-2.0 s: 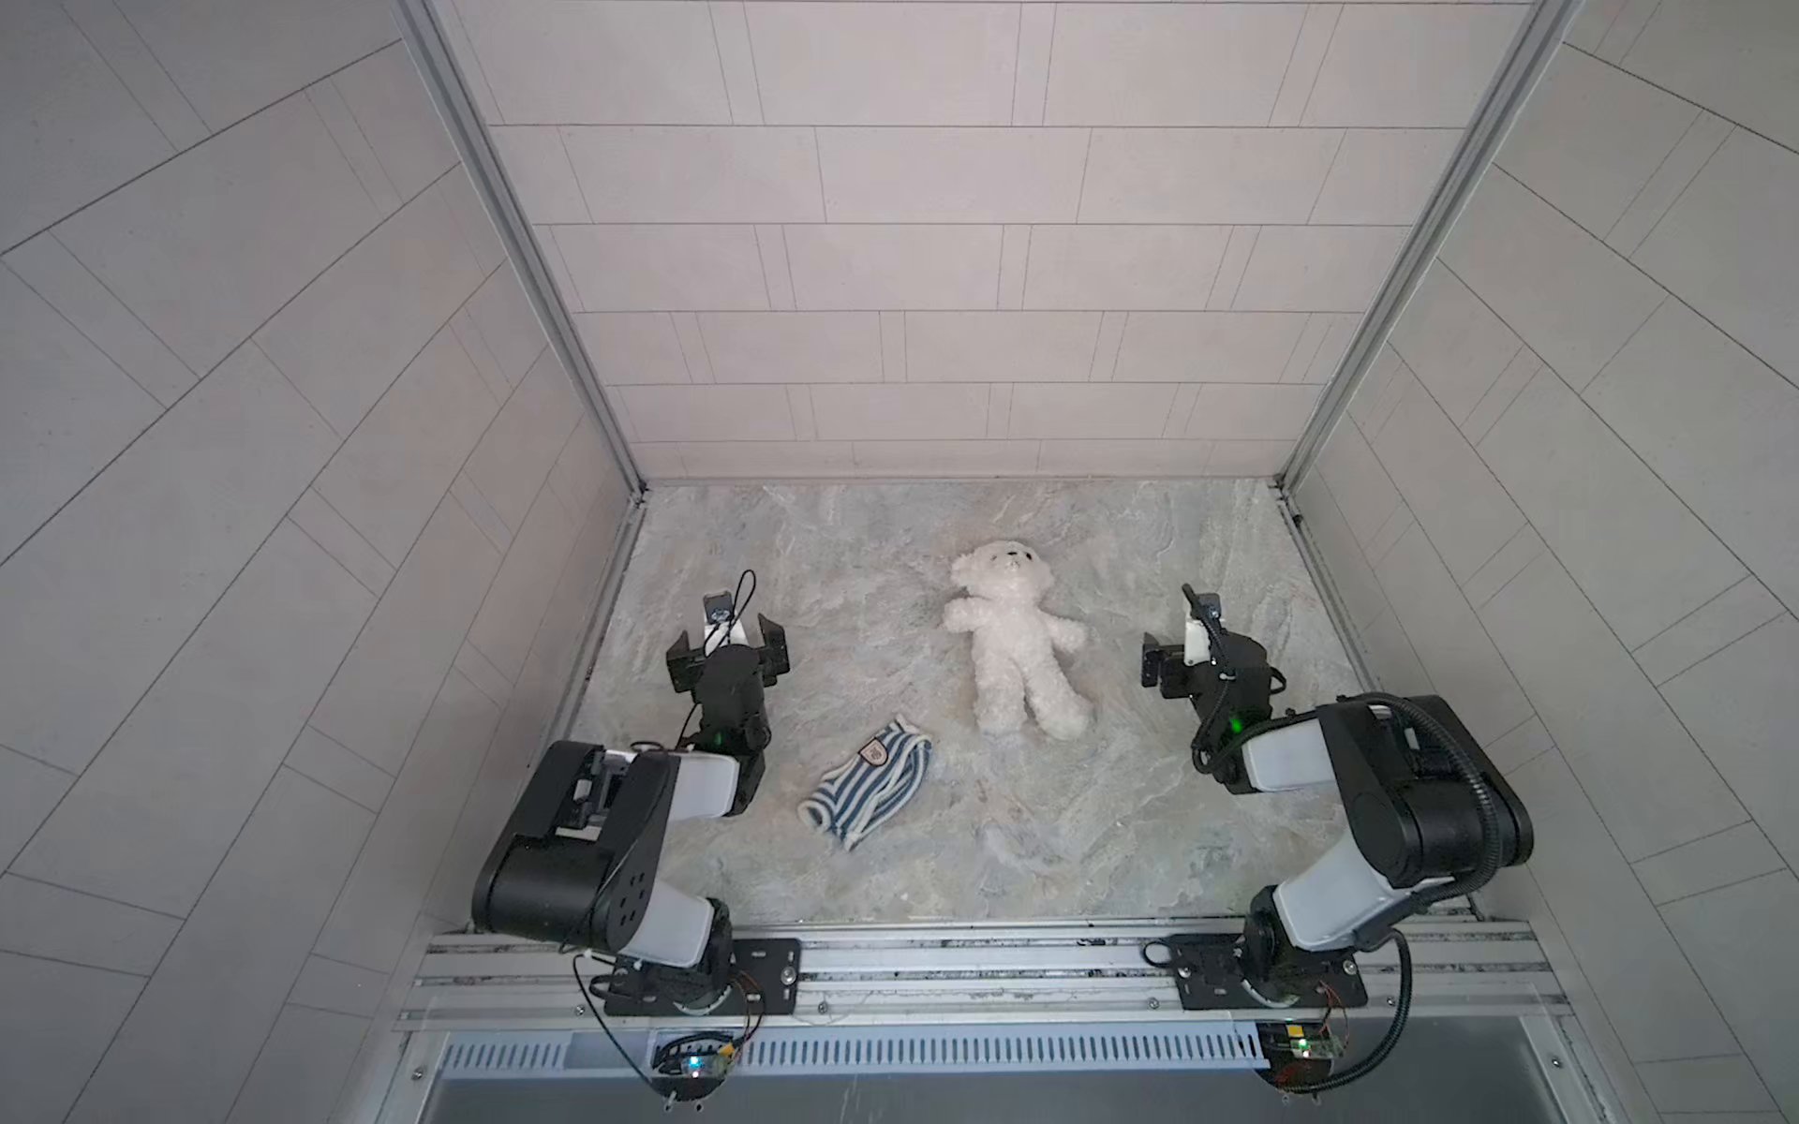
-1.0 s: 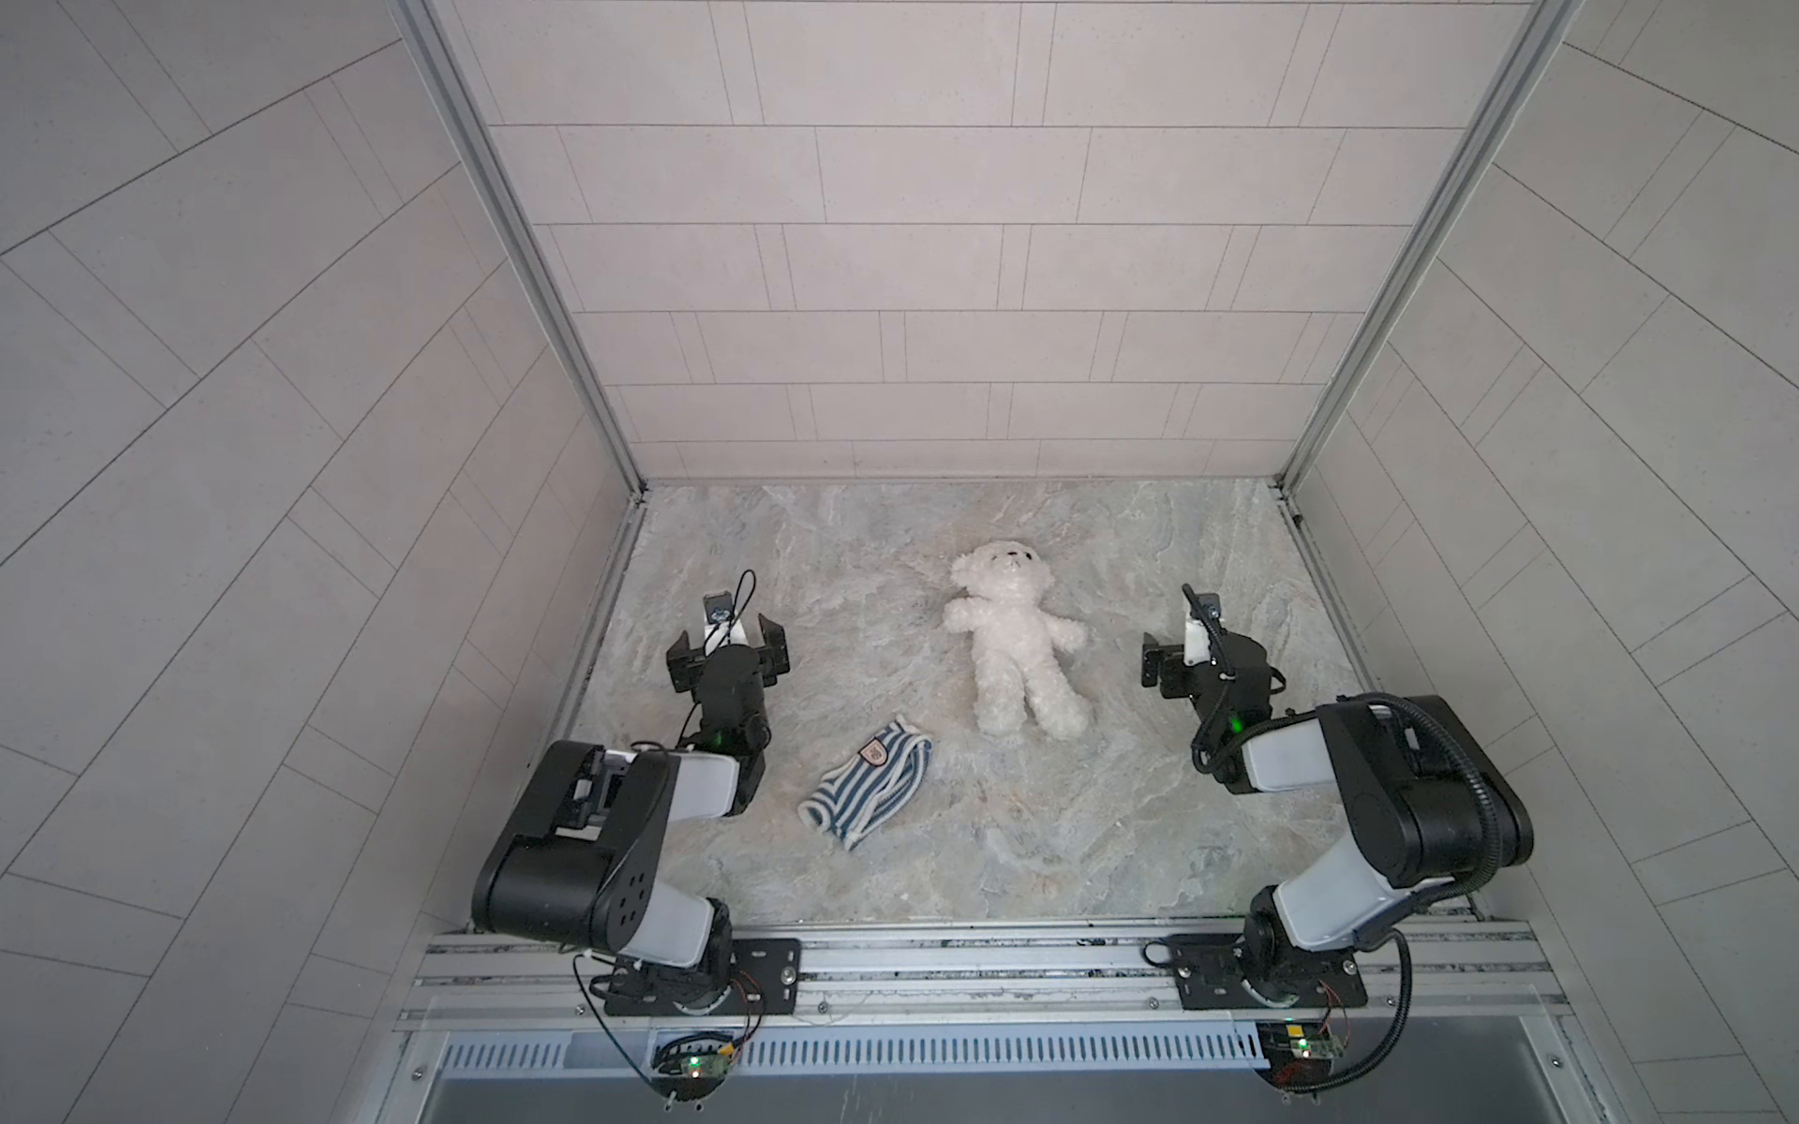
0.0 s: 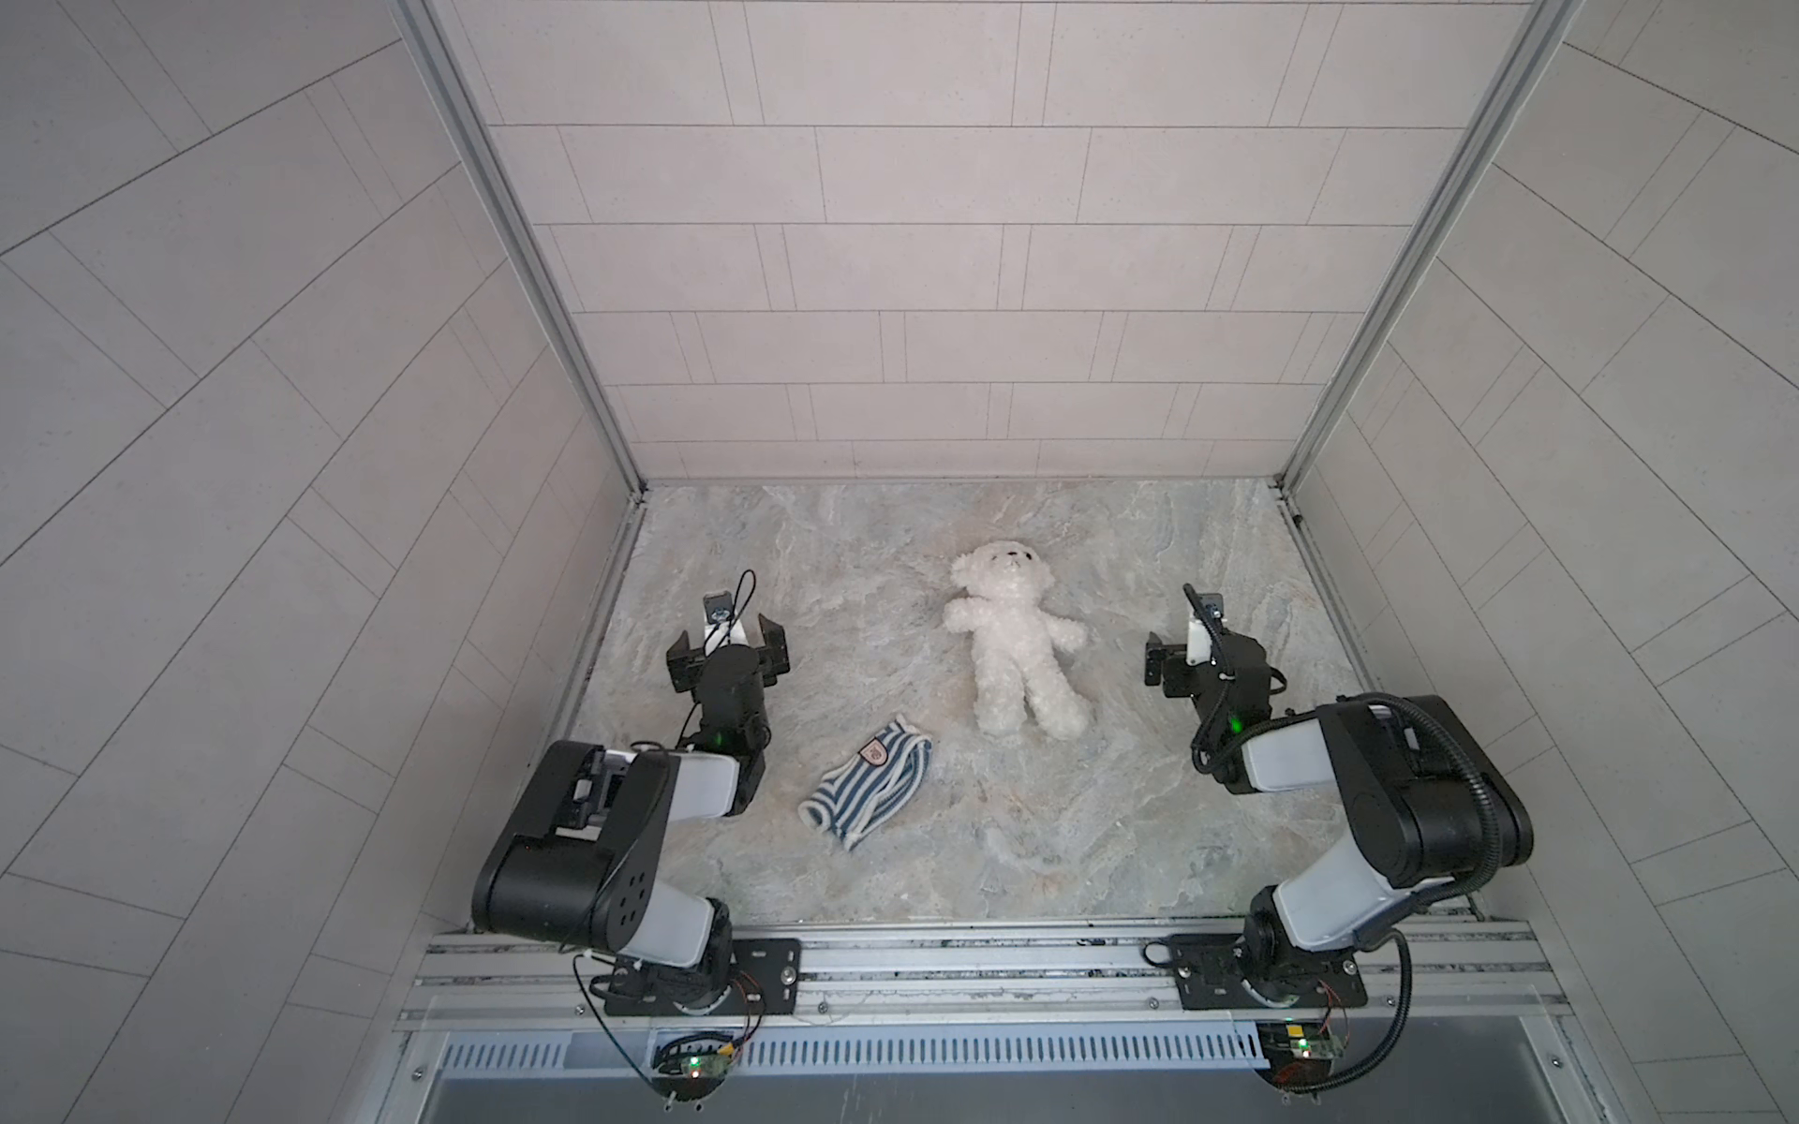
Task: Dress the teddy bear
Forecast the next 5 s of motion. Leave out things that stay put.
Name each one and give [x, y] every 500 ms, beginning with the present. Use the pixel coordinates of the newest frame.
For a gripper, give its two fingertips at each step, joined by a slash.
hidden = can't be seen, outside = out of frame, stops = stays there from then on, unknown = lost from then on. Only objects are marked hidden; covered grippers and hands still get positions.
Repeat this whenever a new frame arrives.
white teddy bear: [1015, 638] [1015, 638] [1015, 638] [1015, 638] [1015, 638] [1015, 641] [1023, 643] [1060, 691] [1064, 708] stops
left gripper: [683, 632]/[762, 615] [678, 627]/[759, 607] [694, 579]/[776, 570] [825, 607]/[867, 617] [856, 626]/[890, 640] [855, 627]/[888, 641] [849, 627]/[883, 638] [846, 638]/[880, 649] [846, 638]/[880, 647] [851, 640]/[884, 651] [880, 684]/[897, 710]
right gripper: [1150, 635]/[1217, 632] [1161, 624]/[1228, 624] [1172, 590]/[1242, 593] [1055, 635]/[1081, 661] [989, 637]/[1006, 670] [978, 643]/[998, 677] [1001, 658]/[1015, 686] [1032, 708]/[1048, 739] [1029, 685]/[1046, 720] stops

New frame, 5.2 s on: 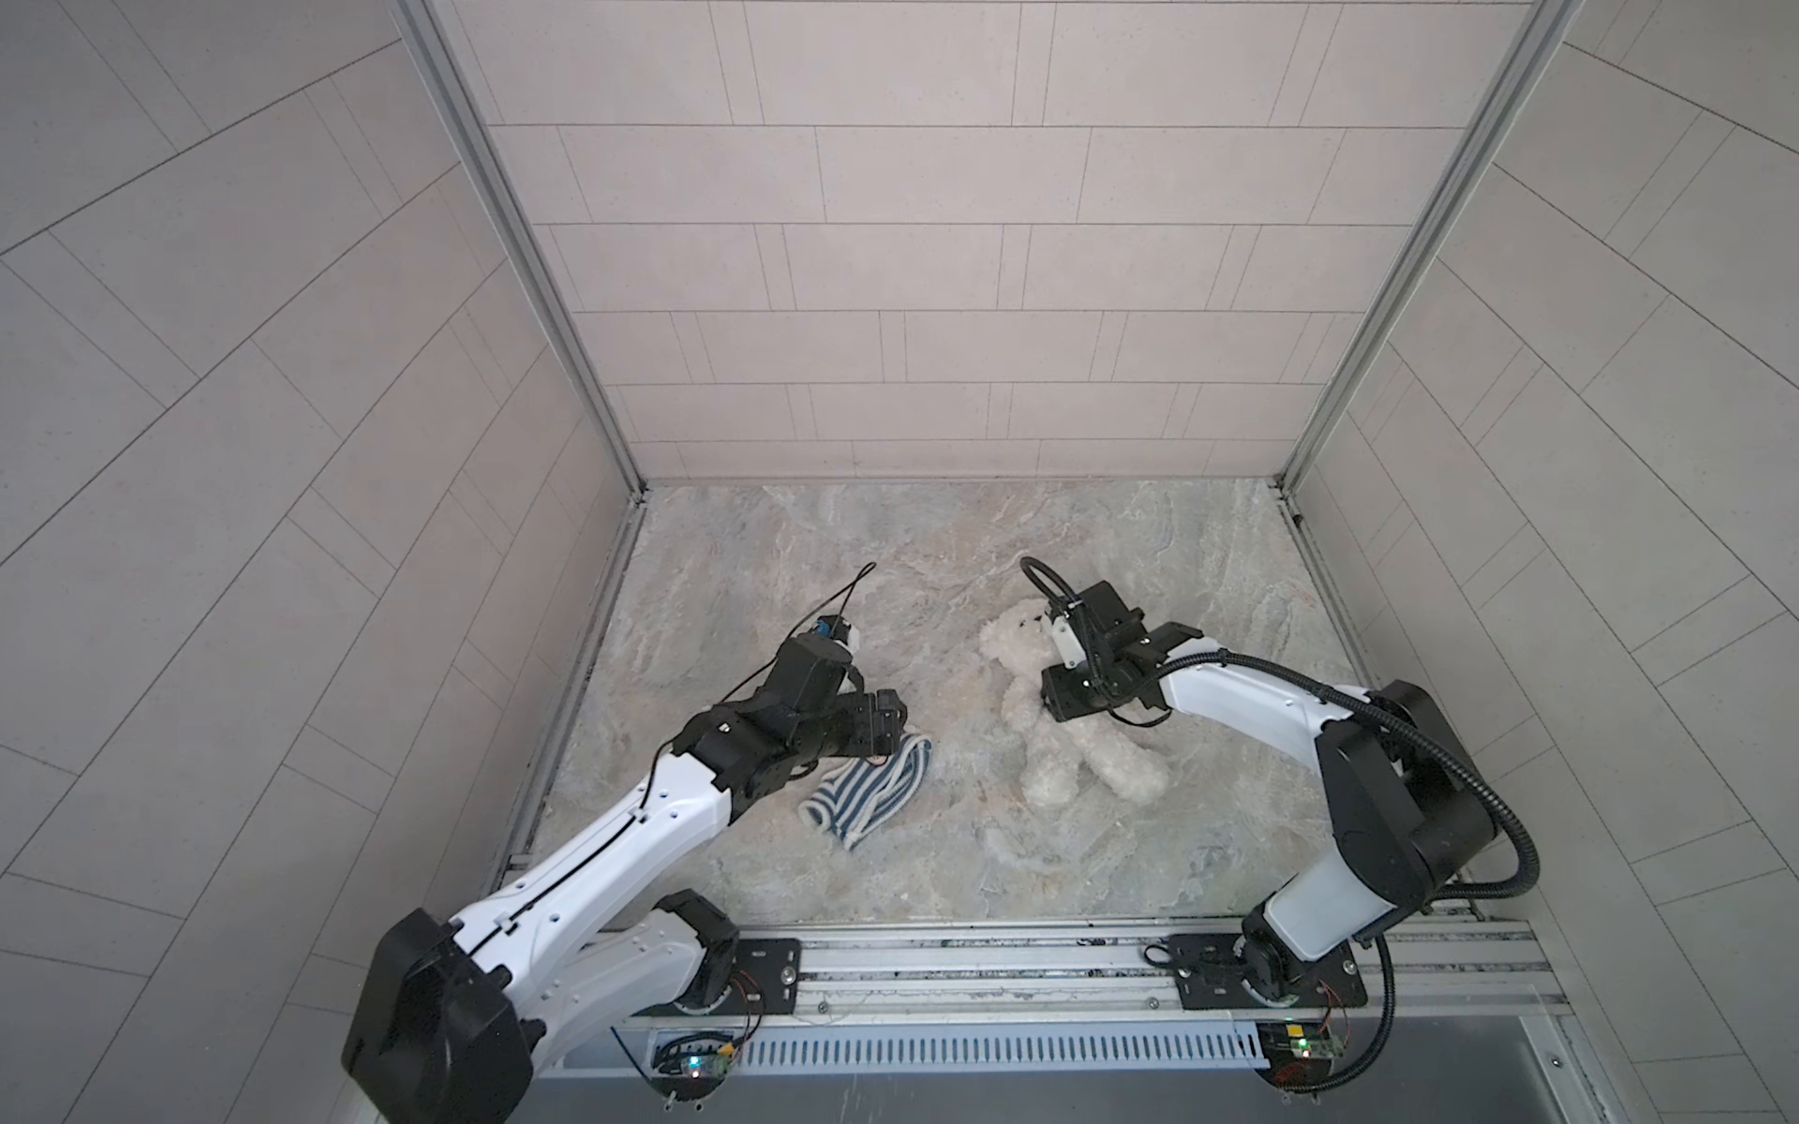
blue and white striped sweater: [869, 781] [869, 781] [869, 781] [867, 781] [864, 771] [871, 751] [883, 731] stops
left gripper: [894, 705]/[902, 739] [891, 753]/[883, 792] [905, 778]/[891, 809] [905, 771]/[890, 795] [895, 755]/[884, 768] [894, 735]/[886, 744] [902, 726]/[894, 734] [908, 732]/[899, 740] stops
right gripper: [1043, 683]/[1057, 717] [1054, 694]/[1071, 728] [1065, 708]/[1082, 742] [1065, 711]/[1084, 745] [1069, 717]/[1090, 754] [1065, 725]/[1093, 769] [1057, 733]/[1093, 784] [1063, 731]/[1099, 785] [1068, 731]/[1107, 789] stops

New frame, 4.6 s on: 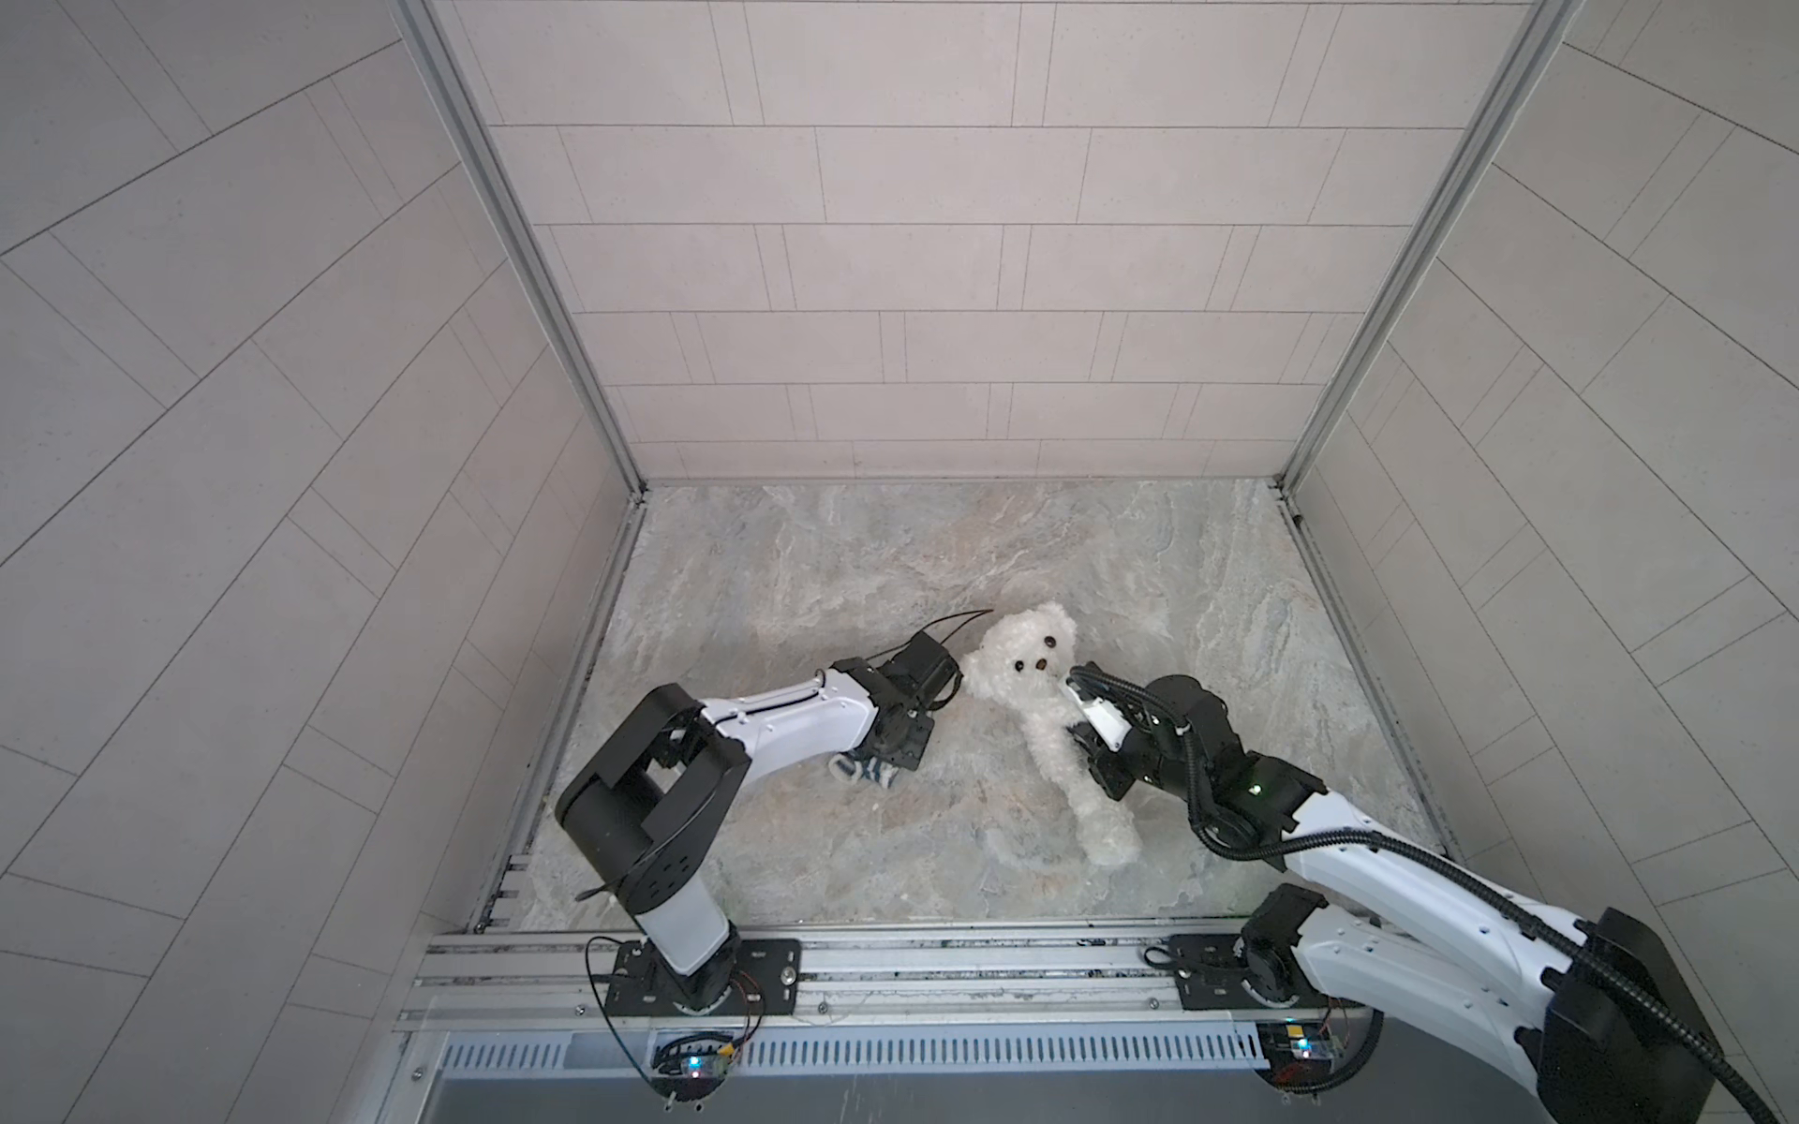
white teddy bear: [1065, 725] [1055, 737] [1035, 750] [1010, 758] [1003, 756] [995, 767] [992, 772] stops
left gripper: [908, 750]/[899, 759] [908, 736]/[899, 746] [909, 731]/[901, 742] [911, 736]/[902, 747] [908, 733]/[899, 745] [902, 750]/[894, 767] [906, 745]/[896, 774] [900, 734]/[890, 773] [893, 713]/[884, 752] [902, 699]/[895, 728] [908, 698]/[904, 714]
right gripper: [1071, 733]/[1110, 792] [1064, 746]/[1102, 803] [1048, 765]/[1083, 816] [1026, 784]/[1057, 826] [1018, 784]/[1048, 826] [1001, 790]/[1034, 835] [990, 790]/[1024, 831] stops

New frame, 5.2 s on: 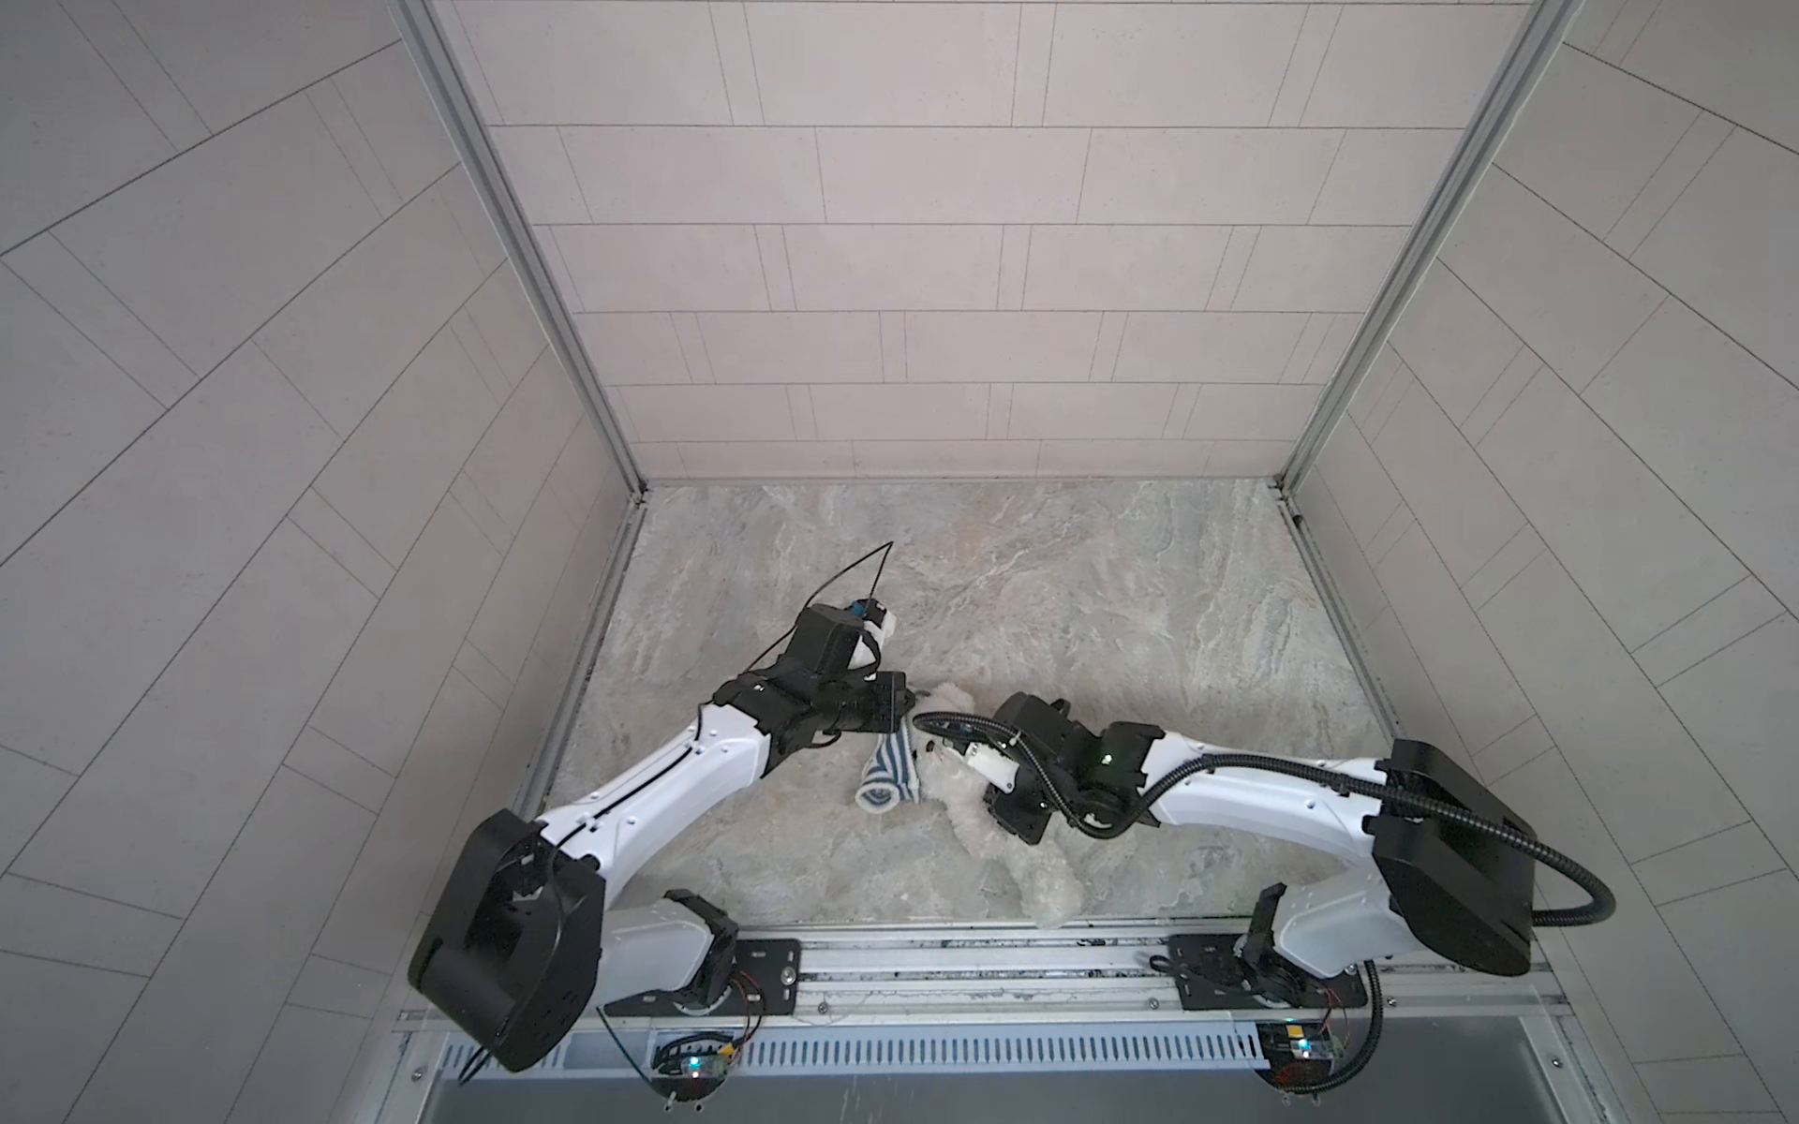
white teddy bear: [995, 787] [1006, 787] [1006, 767] stops
blue and white striped sweater: [888, 750] [905, 747] [916, 725] [916, 717] [925, 705] [936, 691] [936, 702] stops
left gripper: [911, 697]/[908, 708] [950, 700]/[947, 711] [975, 680]/[973, 691] [995, 669]/[992, 680] [939, 624]/[936, 635] [877, 669]/[877, 677] [928, 694]/[925, 702] [894, 677]/[894, 686] [902, 688]/[902, 700] [926, 686]/[924, 712] [933, 684]/[930, 717]
right gripper: [989, 801]/[1029, 840] [1003, 798]/[1048, 849] [1015, 784]/[1054, 843] stops

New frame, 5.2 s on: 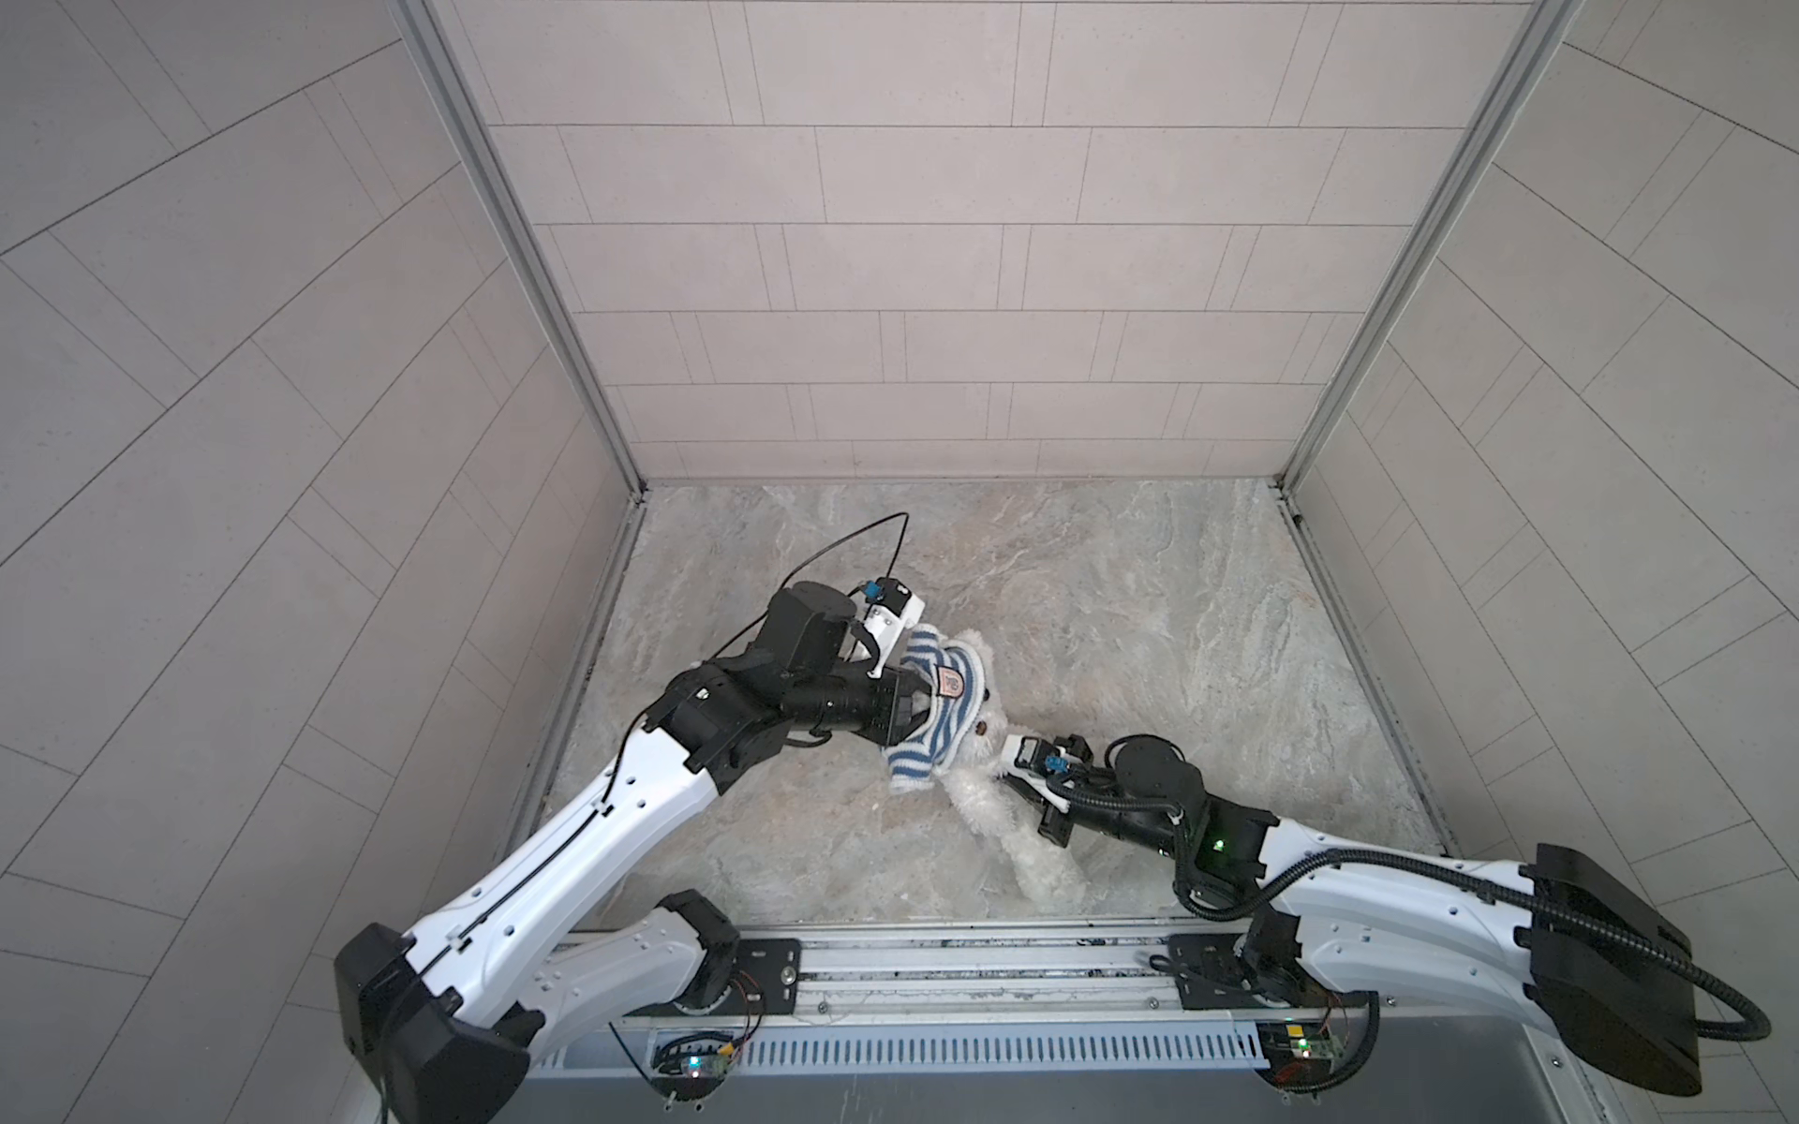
white teddy bear: [998, 759] [992, 743] [978, 717] [980, 718] [982, 720] [984, 722] stops
blue and white striped sweater: [933, 708] [931, 696] [925, 677] [934, 682] [944, 687] [953, 691] [969, 690] [977, 691] [973, 697] [968, 699] [946, 685]
left gripper: [930, 683]/[928, 717] [924, 681]/[918, 717] [916, 683]/[908, 717] [927, 695]/[918, 724] [937, 707]/[929, 732] [947, 719]/[939, 739] [947, 719]/[939, 739] [948, 719]/[940, 739] [948, 722]/[939, 741] [941, 722]/[933, 742] [924, 701]/[917, 725]
right gripper: [1009, 778]/[1054, 840] [1010, 738]/[1050, 774] [1018, 663]/[1048, 643] [1007, 658]/[1030, 648] [997, 654]/[1011, 653] [987, 649]/[992, 658] [1020, 649]/[1024, 658] [1034, 654]/[1037, 662] [1023, 672]/[1025, 680] [1014, 694]/[1017, 705] [1013, 700]/[1026, 701]

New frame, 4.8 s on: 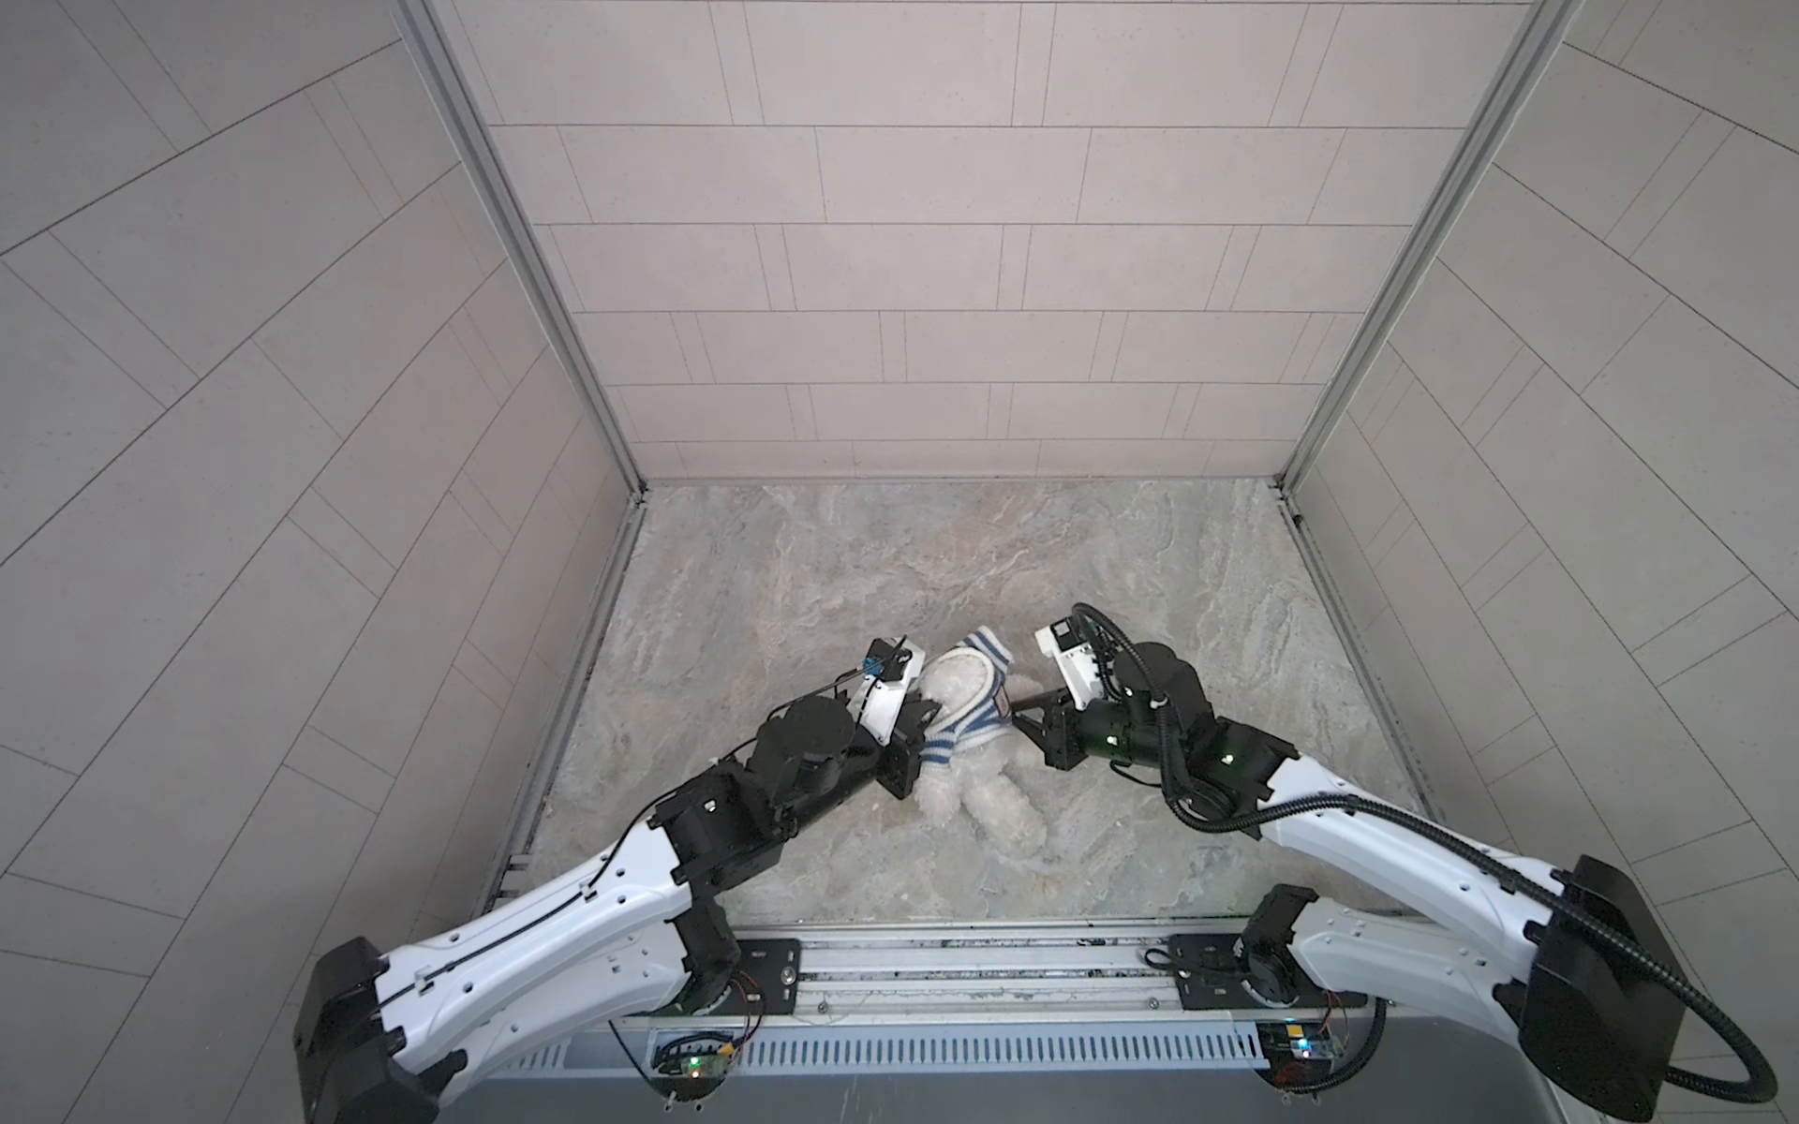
blue and white striped sweater: [964, 694] [924, 677] [923, 694] [931, 694] [933, 694] [933, 694] [935, 699] [944, 702] [952, 709] [947, 725] [959, 739]
left gripper: [936, 717]/[928, 739] [910, 685]/[905, 708] [909, 697]/[907, 708] [920, 697]/[917, 708] [924, 697]/[921, 708] [925, 697]/[922, 708] [927, 701]/[924, 713] [926, 706]/[923, 717] [925, 713]/[922, 724] [925, 722]/[919, 733] [936, 739]/[930, 750]
right gripper: [1009, 702]/[1012, 717] [1011, 705]/[1035, 691] [968, 755]/[985, 743] [957, 748]/[971, 731] [949, 755]/[963, 731] [952, 754]/[964, 733] [964, 749]/[973, 736] [990, 747]/[996, 738] [1008, 748]/[1018, 739] [1001, 725]/[1034, 708] [992, 702]/[1009, 697]

